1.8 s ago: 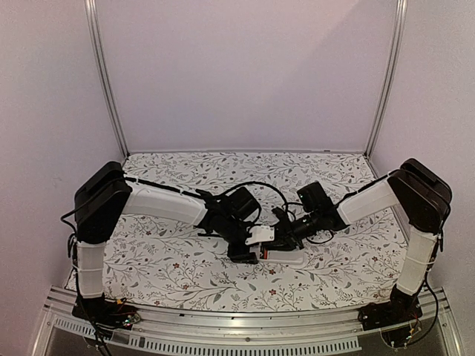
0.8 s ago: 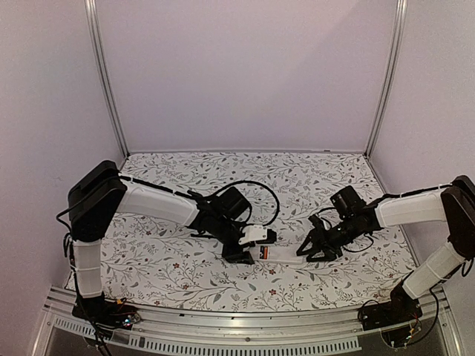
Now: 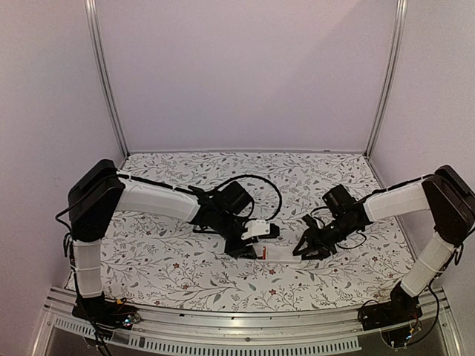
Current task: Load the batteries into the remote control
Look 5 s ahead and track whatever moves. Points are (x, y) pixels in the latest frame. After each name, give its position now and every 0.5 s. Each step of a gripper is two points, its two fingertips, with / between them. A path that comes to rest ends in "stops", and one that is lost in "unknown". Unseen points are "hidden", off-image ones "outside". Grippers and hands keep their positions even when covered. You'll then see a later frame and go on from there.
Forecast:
robot's left gripper: (256, 243)/(255, 257) (256, 242)/(255, 256) (255, 242)/(255, 256) (256, 244)/(256, 259) (256, 243)/(256, 260) (253, 222)/(257, 251) (233, 220)/(249, 235) (237, 228)/(250, 229) (224, 228)/(239, 224) (223, 228)/(237, 224) (222, 229)/(234, 224)
robot's right gripper: (295, 253)/(302, 257) (292, 249)/(302, 255) (292, 240)/(299, 244) (290, 238)/(296, 242) (290, 239)/(296, 243) (290, 238)/(297, 243) (285, 232)/(292, 236) (275, 231)/(286, 225) (272, 248)/(281, 226) (271, 263)/(274, 235) (273, 266)/(273, 240)

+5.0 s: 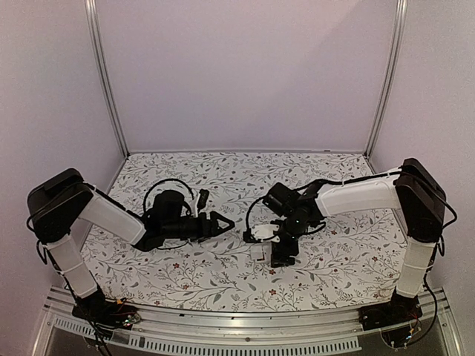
white remote control: (276, 252) (275, 252) (270, 249) (266, 246) (262, 244) (262, 242) stops
white battery cover: (257, 253) (256, 253) (251, 249) (246, 243) (242, 239) (240, 236) (238, 234) (240, 235) (243, 236) stops
robot's left gripper: (222, 229)/(233, 224) (219, 229)/(230, 224) (216, 230)/(226, 225) (224, 232)/(232, 228) (232, 237)/(239, 234) (235, 235)/(241, 234) (234, 234)/(240, 232) (235, 233)/(241, 232) (238, 236)/(243, 236) stops
robot's right gripper: (273, 266)/(273, 241) (271, 263)/(271, 245) (265, 258)/(266, 244) (257, 253)/(259, 239) (254, 250)/(258, 237) (253, 249)/(257, 236) (253, 248)/(258, 235) (252, 249)/(258, 233) (251, 251)/(260, 227) (264, 243)/(274, 219) (266, 245)/(272, 222)

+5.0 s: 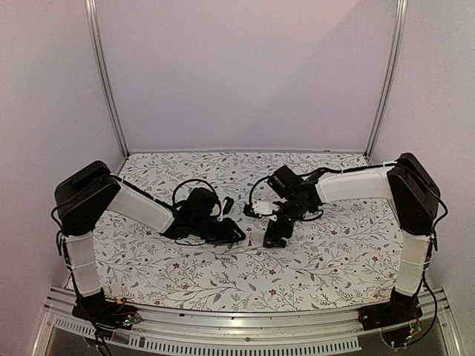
robot's right gripper: (266, 245)/(272, 221) (269, 246)/(273, 229) (269, 250)/(272, 236) stops

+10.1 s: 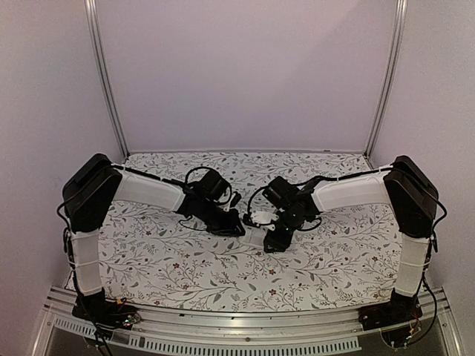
robot's left gripper: (240, 237)/(244, 237) (240, 237)/(243, 237) (241, 237)/(243, 236) (241, 237)/(243, 237) (242, 238)/(243, 237) (241, 238)/(243, 238) (240, 242)/(243, 242) (242, 242)/(244, 242) (238, 245)/(243, 245) (222, 245)/(239, 244) (211, 196)/(233, 204)
robot's right gripper: (267, 249)/(272, 236) (267, 250)/(272, 236) (267, 250)/(272, 236) (268, 251)/(272, 237) (268, 251)/(272, 237) (268, 251)/(272, 237) (268, 251)/(272, 237) (268, 252)/(272, 238) (268, 251)/(273, 237) (267, 250)/(277, 225) (281, 200)/(301, 177)

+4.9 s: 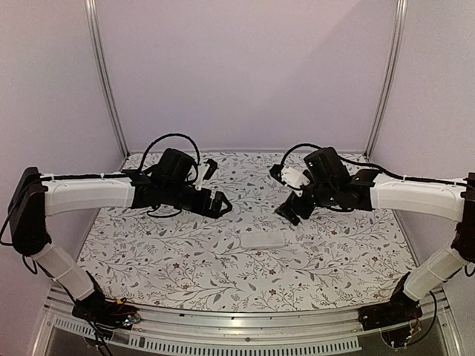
white remote control: (263, 240) (263, 240) (263, 240) (265, 239) (269, 219) (274, 184) (276, 171) (278, 171) (279, 173) (279, 176) (281, 182)
white battery cover: (248, 240) (248, 240) hidden hidden hidden (264, 193) (265, 190) (267, 190) hidden hidden hidden
robot's left gripper: (208, 203)/(231, 209) (248, 211)/(261, 232) (259, 231)/(264, 253) (258, 236)/(261, 251) (261, 219)/(264, 232) (270, 177)/(271, 191) (274, 170)/(272, 183) (276, 174)/(275, 186) (265, 164)/(271, 179) (269, 167)/(280, 180) (274, 169)/(284, 179)
robot's right gripper: (277, 211)/(294, 186) (297, 186)/(323, 172) (314, 179)/(337, 178) (314, 180)/(335, 180) (309, 183)/(326, 180) (307, 152)/(309, 139) (285, 164)/(284, 148) (280, 159)/(281, 150) (278, 159)/(284, 153) (275, 159)/(287, 158) (276, 163)/(289, 162)

